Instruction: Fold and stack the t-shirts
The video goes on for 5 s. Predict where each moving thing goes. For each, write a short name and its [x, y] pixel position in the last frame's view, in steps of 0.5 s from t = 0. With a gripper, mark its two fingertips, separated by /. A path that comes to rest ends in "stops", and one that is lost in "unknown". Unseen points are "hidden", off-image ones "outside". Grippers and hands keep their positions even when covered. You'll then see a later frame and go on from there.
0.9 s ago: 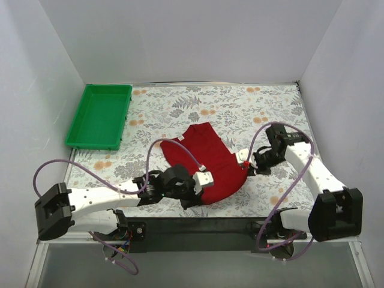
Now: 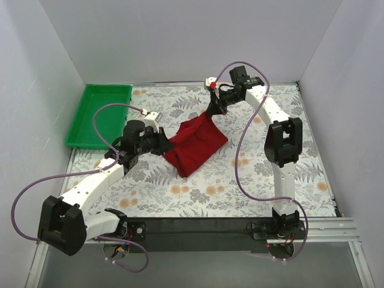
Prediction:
red t-shirt: [196, 144] [188, 144] [186, 144] [183, 143] [183, 143] [183, 143] [183, 143] [183, 143] [182, 143] [204, 140] [240, 135]
robot's left gripper: [172, 144]/[174, 145] [157, 145]/[160, 145] [150, 145]/[160, 141] [144, 138]/[157, 133] [153, 159]/[162, 152] [156, 145]/[163, 140] [148, 146]/[154, 140] [144, 145]/[151, 139] [135, 134]/[145, 129] [137, 146]/[148, 142] [141, 149]/[151, 146]
robot's right gripper: [205, 115]/[205, 114] [192, 115]/[192, 114] [189, 117]/[193, 112] [206, 115]/[214, 109] [207, 133]/[213, 129] [208, 137]/[213, 134] [208, 137]/[214, 134] [209, 138]/[214, 135] [208, 139]/[213, 137] [209, 143]/[210, 142] [258, 139]/[258, 139]

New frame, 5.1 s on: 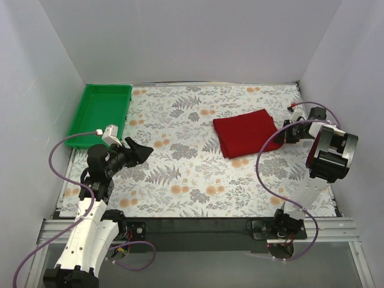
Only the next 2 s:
red t-shirt: [247, 134] [268, 133] stops
robot's left gripper: [143, 150]/[152, 148] [145, 150]/[154, 148] [144, 149]/[155, 147] [135, 147]/[152, 144] [128, 146]/[146, 142]
robot's right gripper: [274, 141]/[275, 141] [295, 142]/[296, 142] [298, 136]/[310, 134] [299, 134]/[319, 124] [289, 137]/[313, 133]

